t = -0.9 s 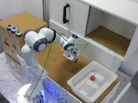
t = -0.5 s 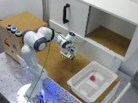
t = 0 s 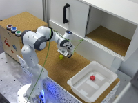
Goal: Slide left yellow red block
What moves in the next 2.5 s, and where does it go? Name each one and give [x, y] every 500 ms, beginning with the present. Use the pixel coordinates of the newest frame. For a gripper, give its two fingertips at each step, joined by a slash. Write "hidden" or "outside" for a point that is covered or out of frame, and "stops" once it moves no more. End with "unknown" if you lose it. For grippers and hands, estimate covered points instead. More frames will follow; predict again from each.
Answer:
gripper: [64, 54]/[64, 54] [65, 52]/[65, 52] [68, 55]/[68, 55] [66, 57]/[66, 57] stops

